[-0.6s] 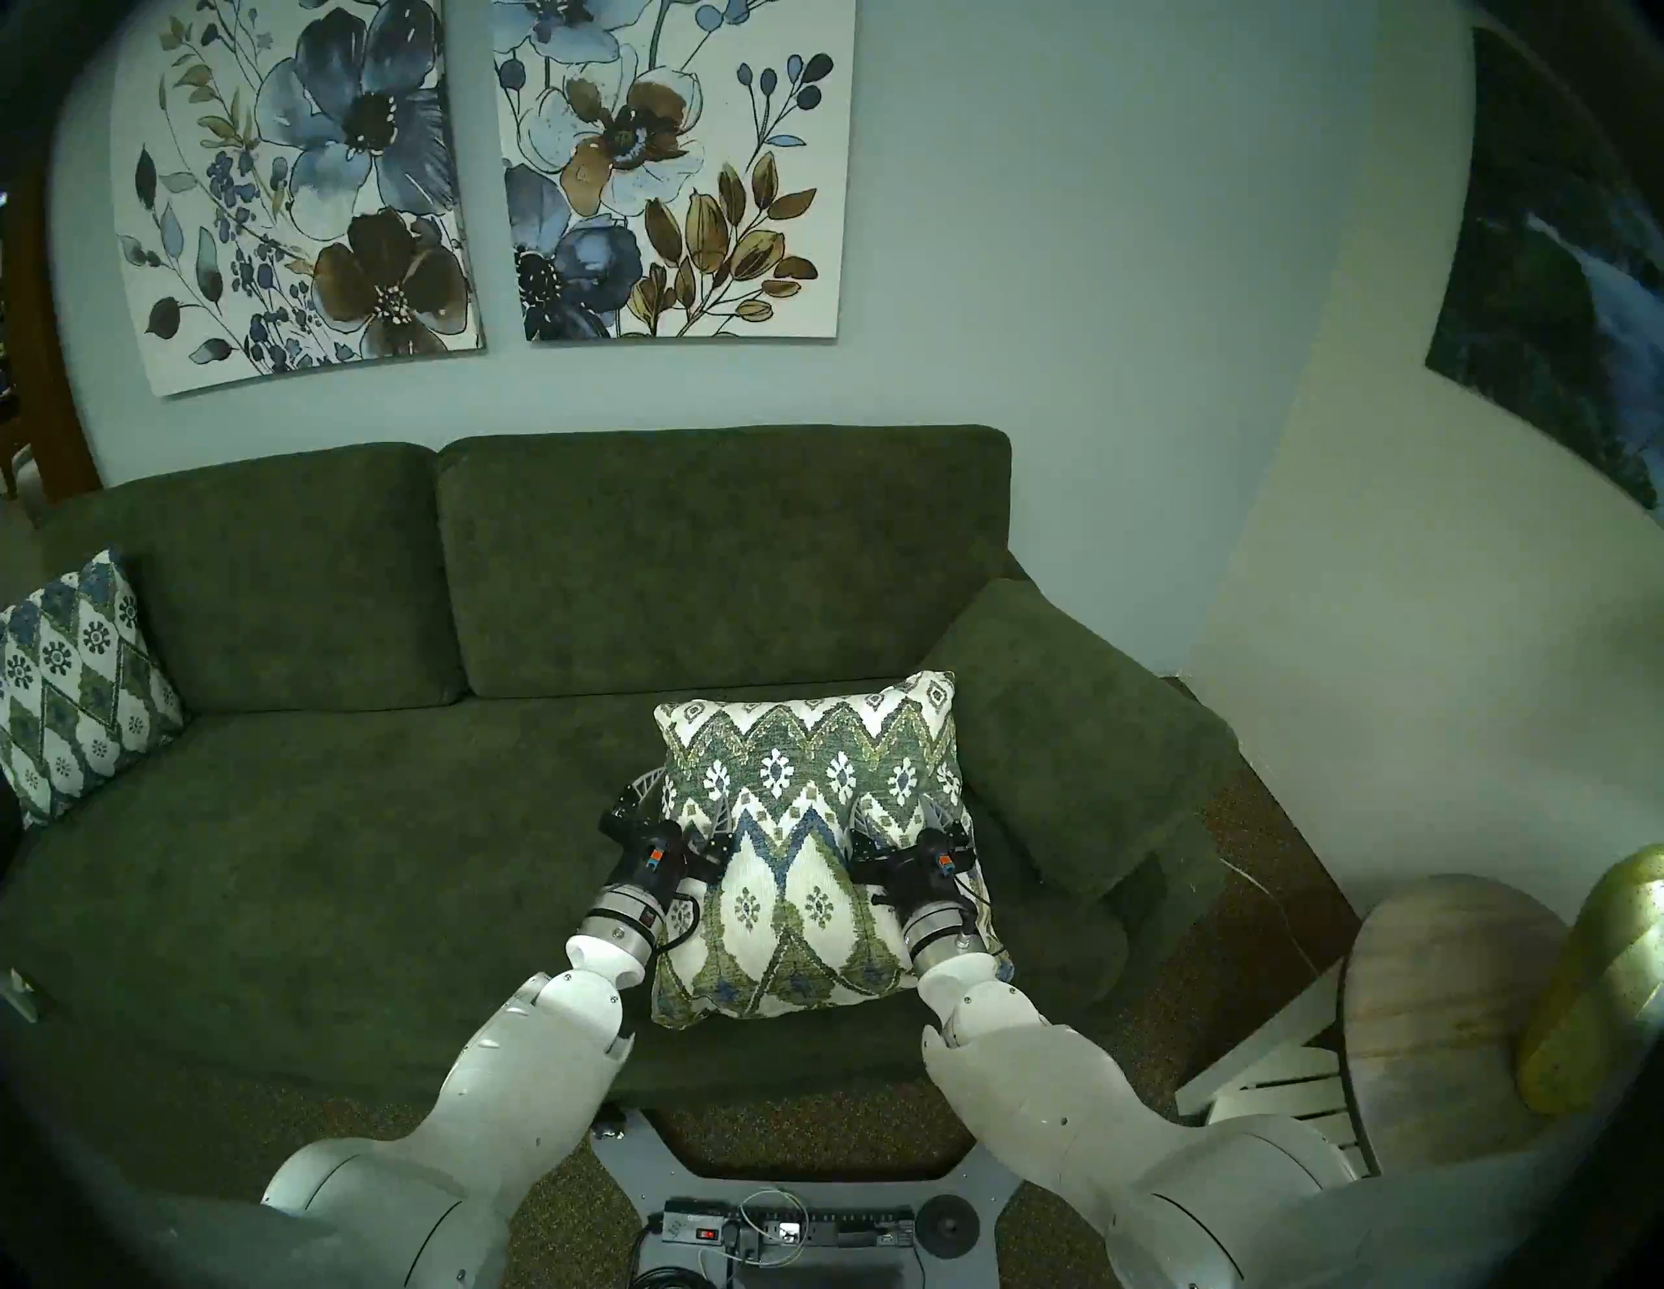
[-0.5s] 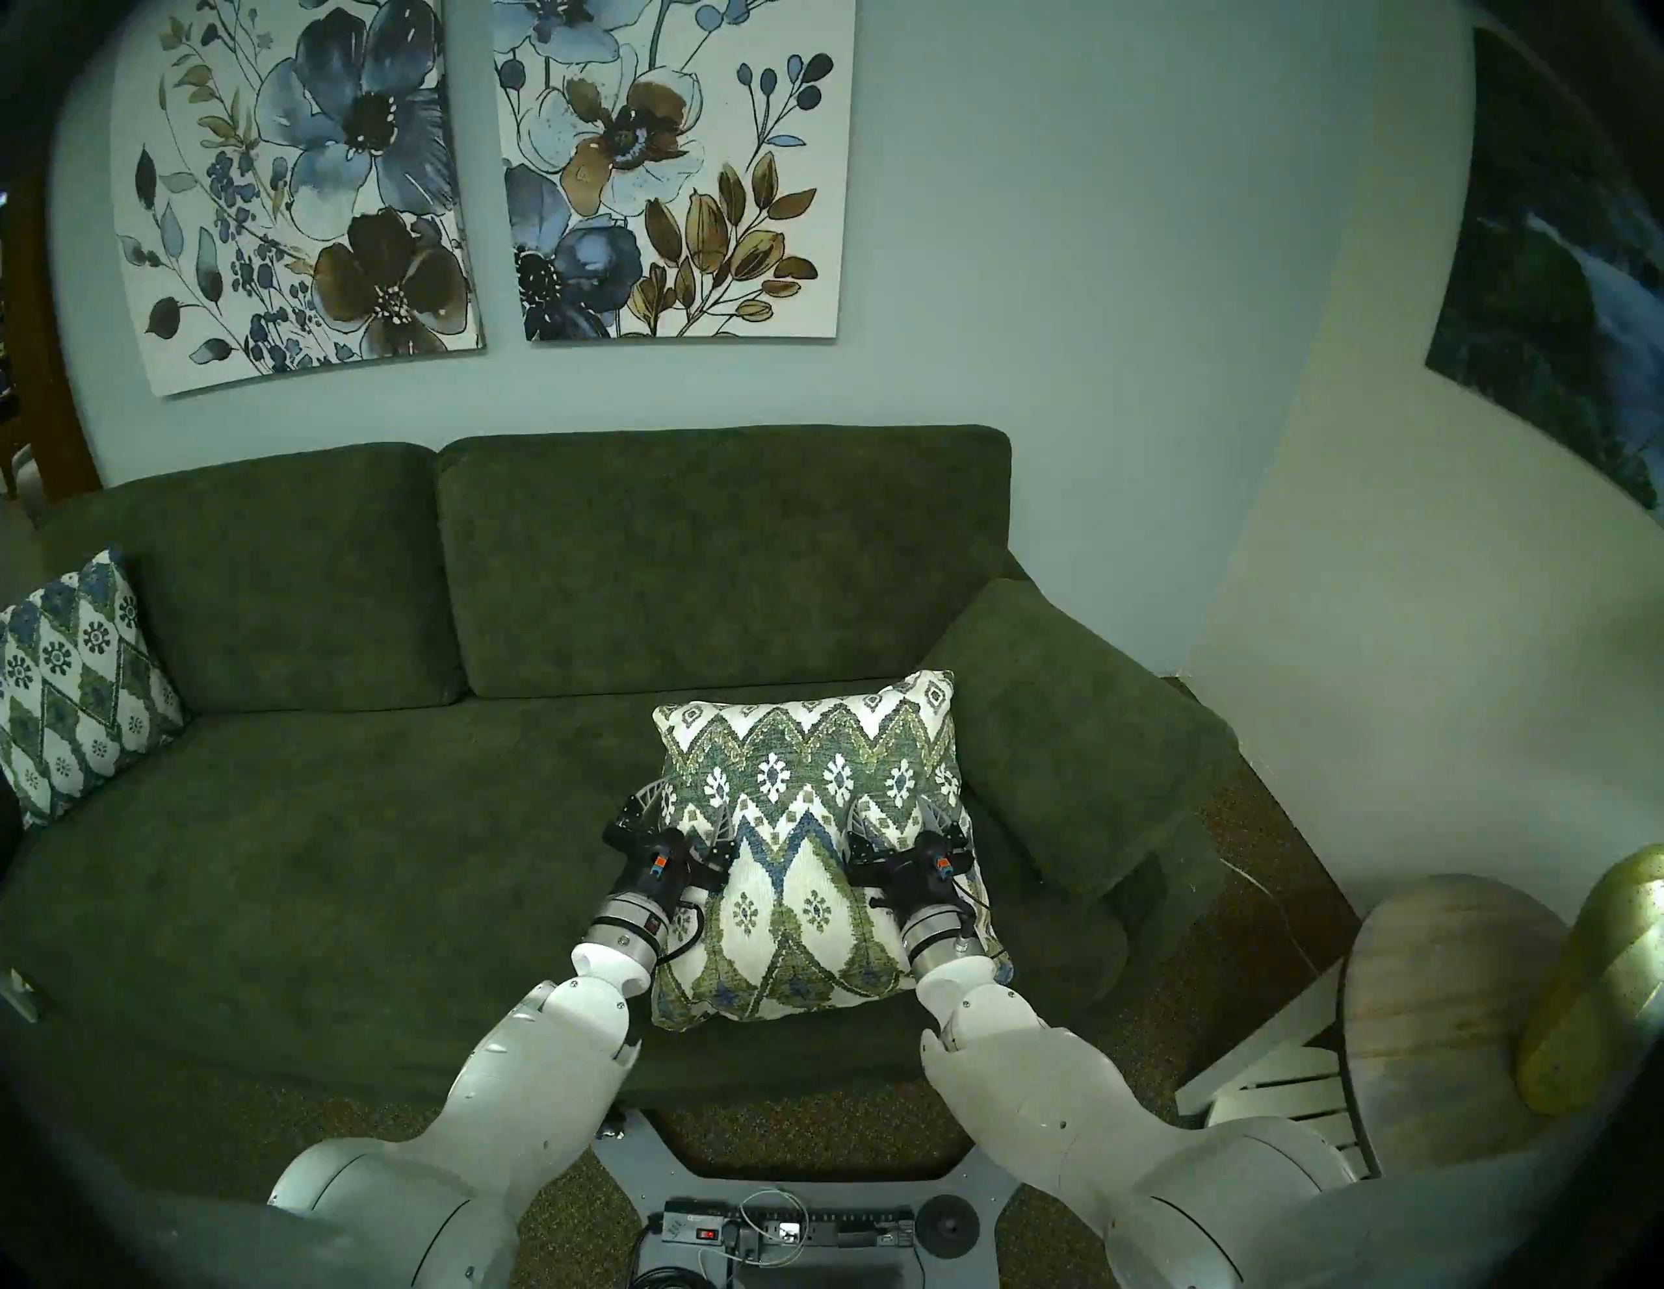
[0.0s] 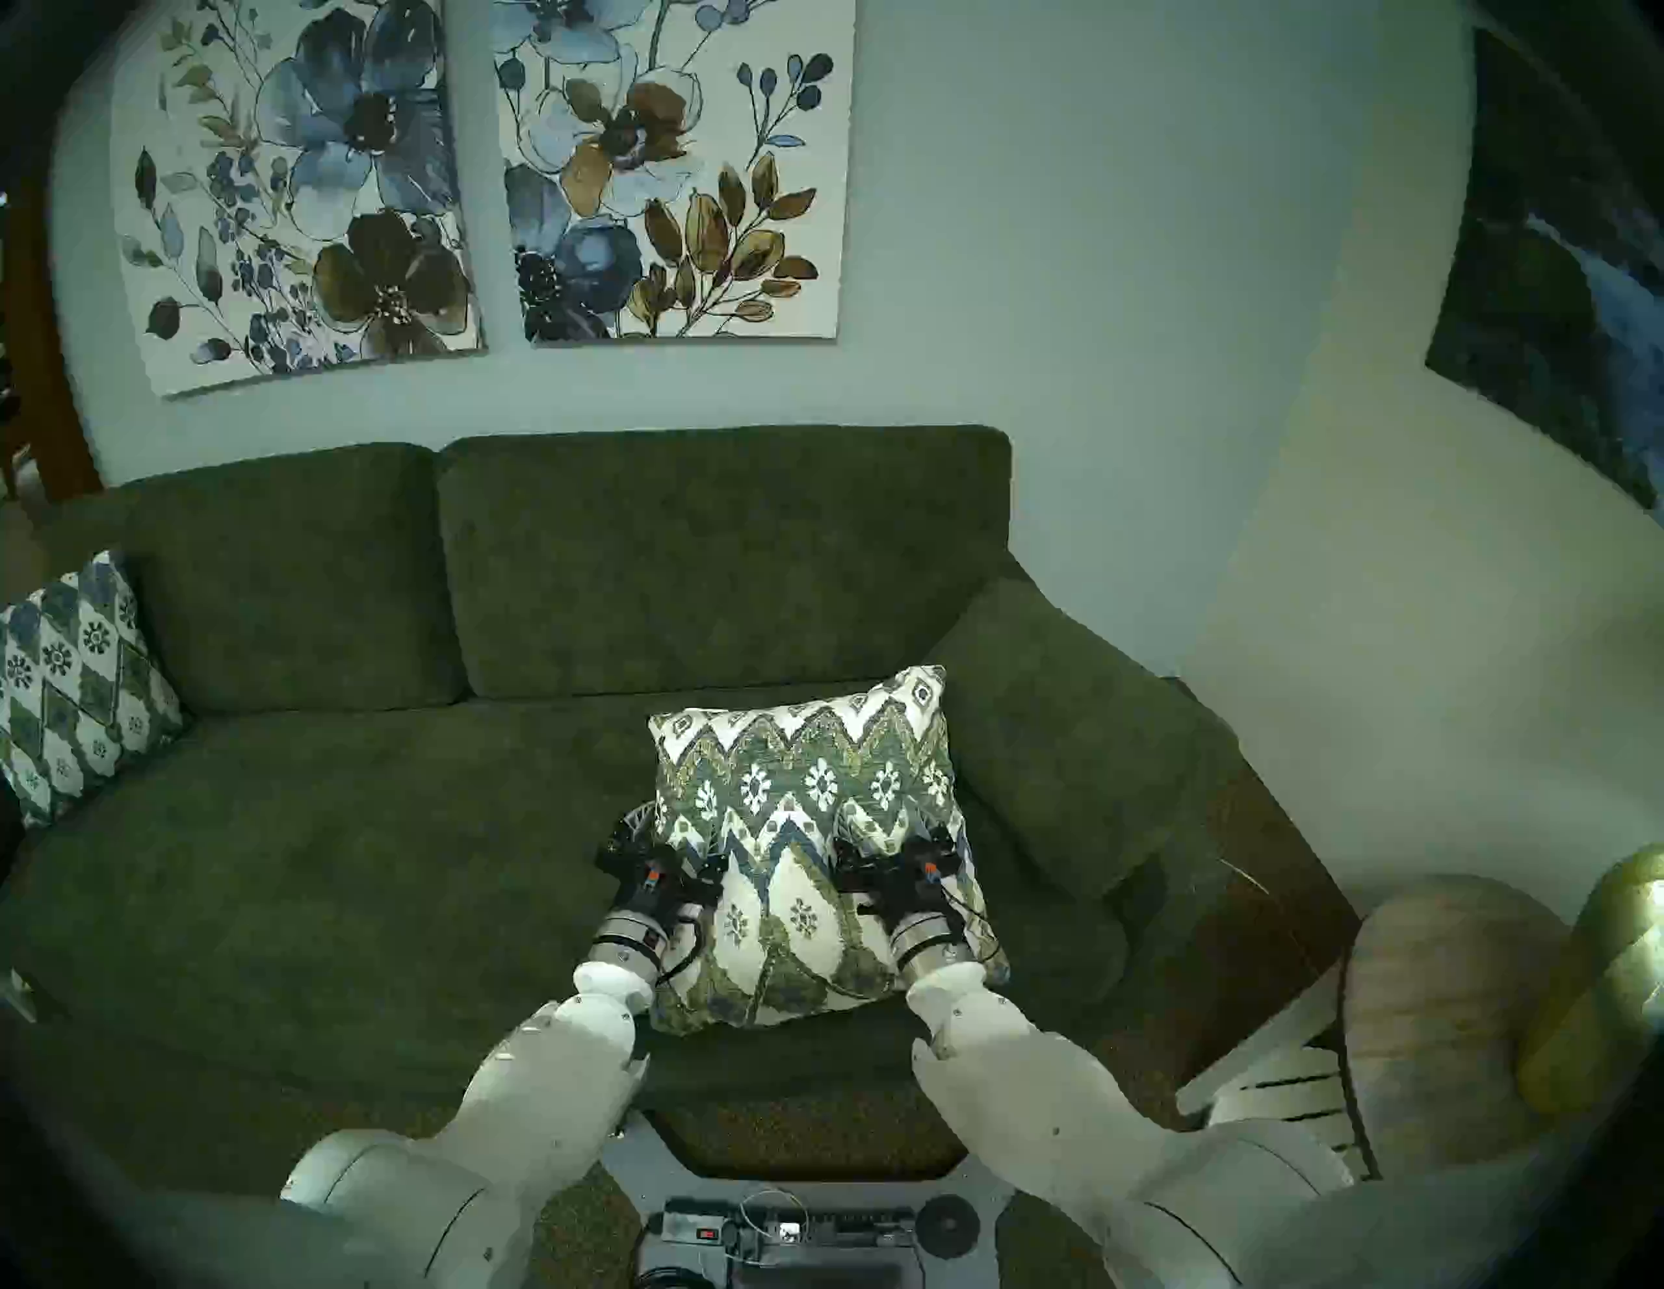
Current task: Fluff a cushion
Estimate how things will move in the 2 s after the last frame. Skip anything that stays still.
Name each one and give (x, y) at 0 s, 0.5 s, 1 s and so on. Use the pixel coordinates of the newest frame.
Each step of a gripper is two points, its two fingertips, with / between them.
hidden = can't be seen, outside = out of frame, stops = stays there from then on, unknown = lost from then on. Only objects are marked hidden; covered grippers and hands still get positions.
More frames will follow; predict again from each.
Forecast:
robot's left gripper: (645, 826)/(703, 846) (633, 830)/(692, 847) (626, 748)/(690, 764) (593, 695)/(662, 711) (528, 688)/(601, 702)
robot's right gripper: (909, 832)/(849, 841) (890, 819)/(830, 831) (838, 676)/(771, 689) (837, 569)/(762, 582) (969, 478)/(890, 480)

